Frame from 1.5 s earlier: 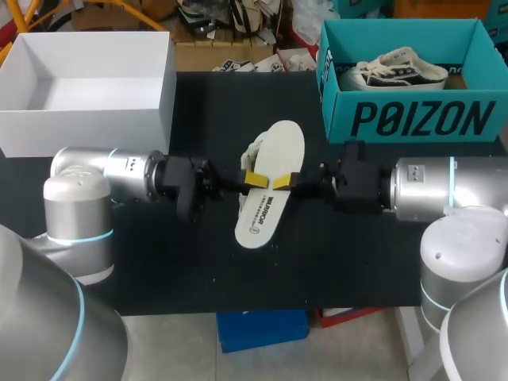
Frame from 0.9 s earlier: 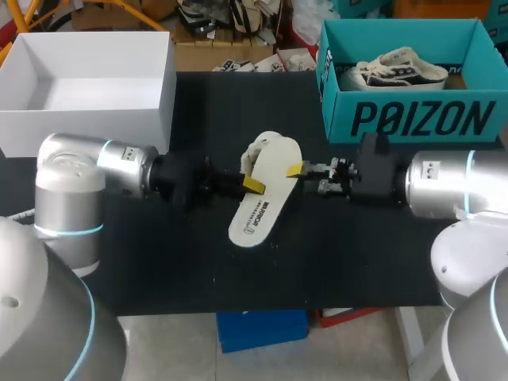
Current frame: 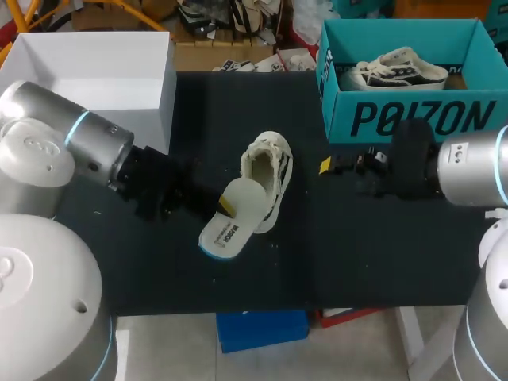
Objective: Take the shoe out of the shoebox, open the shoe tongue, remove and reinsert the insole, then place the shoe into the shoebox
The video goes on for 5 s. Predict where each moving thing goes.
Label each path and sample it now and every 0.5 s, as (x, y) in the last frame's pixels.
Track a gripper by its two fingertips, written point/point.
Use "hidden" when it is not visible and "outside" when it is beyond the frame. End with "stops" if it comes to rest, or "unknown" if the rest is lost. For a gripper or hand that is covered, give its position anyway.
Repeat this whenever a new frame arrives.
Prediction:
white insole with blue edge: (234, 217) (241, 212) (247, 206) (253, 201) (257, 197) (261, 194) (263, 190) stops
robot's left gripper: (233, 216)/(232, 218) (235, 220)/(234, 222) (245, 207)/(244, 208) (256, 197)/(255, 198) (259, 194)/(258, 195) (258, 190)/(257, 192) (262, 185)/(261, 186) (265, 183)/(263, 184) (271, 186)/(259, 196) (264, 199)/(262, 201) (265, 197)/(262, 199)

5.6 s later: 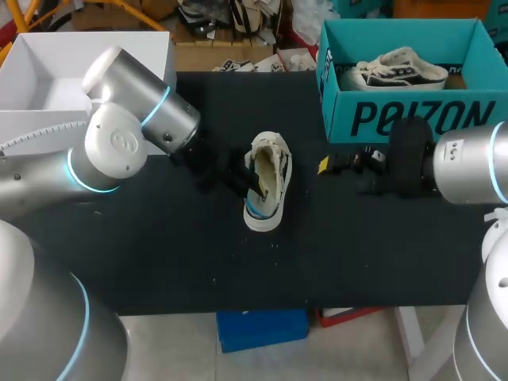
robot's left gripper: (265, 195)/(262, 197) (264, 194)/(261, 196) (264, 191)/(261, 193) (271, 188)/(258, 199) (267, 192)/(258, 200) (264, 200)/(262, 202) (264, 198)/(262, 200) (270, 191)/(263, 198) (273, 152)/(252, 179) (282, 135)/(264, 155) (281, 142)/(258, 163)

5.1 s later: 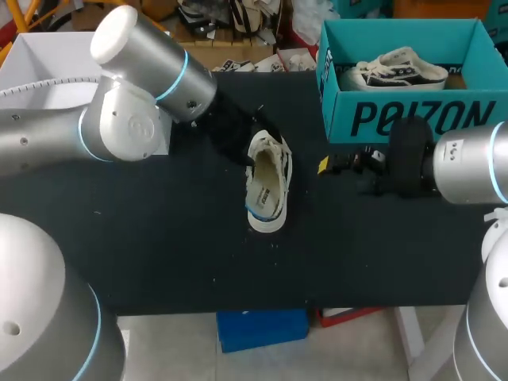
black and white canvas sneaker: (269, 181) (269, 181) (269, 181) (270, 181) (270, 181) (274, 185) (273, 191) (271, 192) (267, 193) stops
white insole with blue edge: (266, 186) (266, 186) (266, 186) (266, 186) (267, 186) (269, 190) (269, 196) (266, 198) (260, 198) stops
robot's left gripper: (282, 142)/(258, 162) (287, 144)/(271, 157) (281, 147)/(264, 159) (277, 147)/(269, 151) (278, 150)/(277, 150) (280, 153)/(280, 154) (279, 155)/(278, 155) (276, 150)/(275, 150) (273, 150)/(272, 151) (272, 147)/(266, 154) (284, 141)/(259, 166)

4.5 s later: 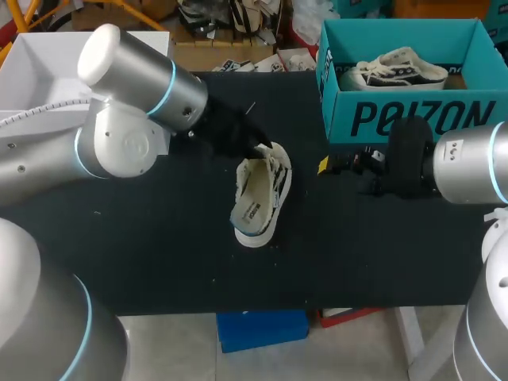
robot's left gripper: (272, 147)/(266, 154) (284, 141)/(259, 166) (244, 170)/(222, 193) (229, 199)/(207, 219) (242, 208)/(223, 224) (248, 211)/(235, 222) (251, 214)/(248, 216) (250, 212)/(247, 214) (255, 206)/(253, 208) (255, 203)/(253, 205) (262, 203)/(259, 206)

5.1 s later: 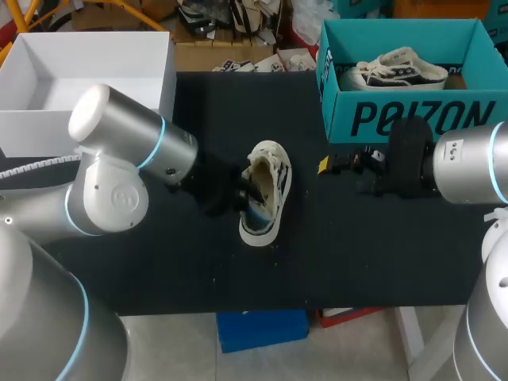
robot's left gripper: (266, 202)/(260, 208) (260, 184)/(233, 207) (238, 200)/(228, 206) (243, 211)/(242, 211) (251, 219)/(251, 219) (258, 225)/(258, 225) (268, 215)/(268, 215) (250, 188)/(250, 188) (224, 175)/(216, 184) (226, 166)/(194, 194) (222, 153)/(198, 188)

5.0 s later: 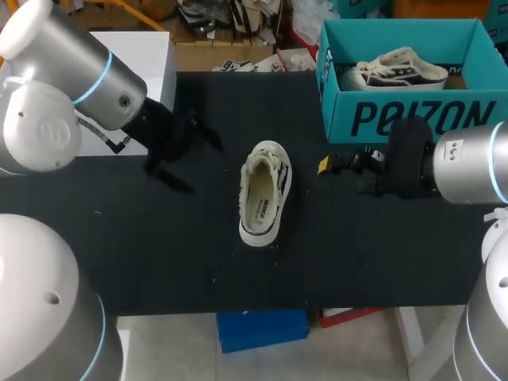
robot's left gripper: (222, 153)/(198, 188) (226, 129)/(221, 154) (245, 134)/(245, 134) (266, 150)/(266, 150) (264, 174)/(264, 174) (247, 160)/(247, 160) (241, 145)/(228, 155) (255, 150)/(236, 156) (251, 171)/(235, 170) (250, 178)/(234, 177) (250, 186)/(235, 186)

